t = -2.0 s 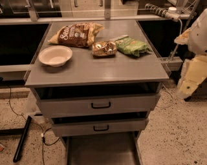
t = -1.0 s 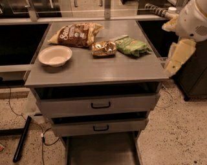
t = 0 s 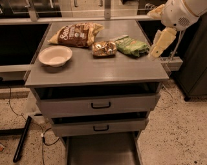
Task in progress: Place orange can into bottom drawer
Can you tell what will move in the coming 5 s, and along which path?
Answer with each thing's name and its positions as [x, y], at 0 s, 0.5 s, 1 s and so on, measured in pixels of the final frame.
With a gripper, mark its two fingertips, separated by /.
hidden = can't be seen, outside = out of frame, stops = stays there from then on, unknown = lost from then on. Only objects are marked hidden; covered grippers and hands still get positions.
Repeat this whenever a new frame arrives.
robot gripper: [150, 59]/[147, 15] [138, 56]/[134, 13] [128, 53]/[125, 14] [122, 54]/[119, 18] [117, 58]/[114, 26] [113, 60]/[109, 30] [110, 61]/[107, 32] [108, 60]/[106, 35] [106, 56]/[105, 40] [105, 54]/[105, 41] [105, 54]/[105, 41]

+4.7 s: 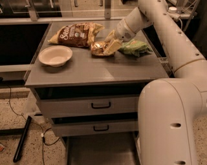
orange can: [103, 49] [103, 49] [105, 47] [109, 44] [115, 37] [118, 56] [120, 80] [118, 113] [114, 127] [115, 127] [119, 128]
robot gripper: [105, 54]/[105, 41] [105, 55]/[105, 41] [107, 53]/[108, 39] [111, 50]/[112, 35] [116, 45]/[120, 27] [119, 65]/[122, 45] [121, 91]/[124, 69] [117, 125]/[120, 102] [113, 140]/[116, 117] [114, 139]/[118, 118] [118, 138]/[121, 120]

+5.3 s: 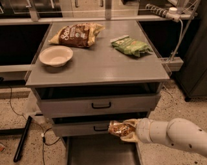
orange can: [122, 129] [120, 134] [119, 134] [119, 139] [118, 143] [118, 145] [117, 144] [118, 143] [116, 146] [113, 150] [111, 152]
robot gripper: [121, 139]/[123, 122] [120, 143]/[122, 127] [118, 143]/[120, 128] [118, 146]/[120, 132] [118, 150]/[120, 137] [118, 152]/[119, 139] [118, 151]/[119, 139] [117, 149]/[119, 138] [116, 152]/[117, 141] [114, 156]/[115, 145] [112, 159]/[113, 147]

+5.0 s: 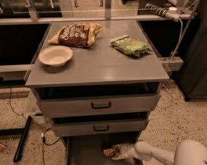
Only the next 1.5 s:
robot gripper: [112, 159]/[113, 147] [112, 157]/[113, 146] [113, 160]/[114, 141] [114, 164]/[115, 138]

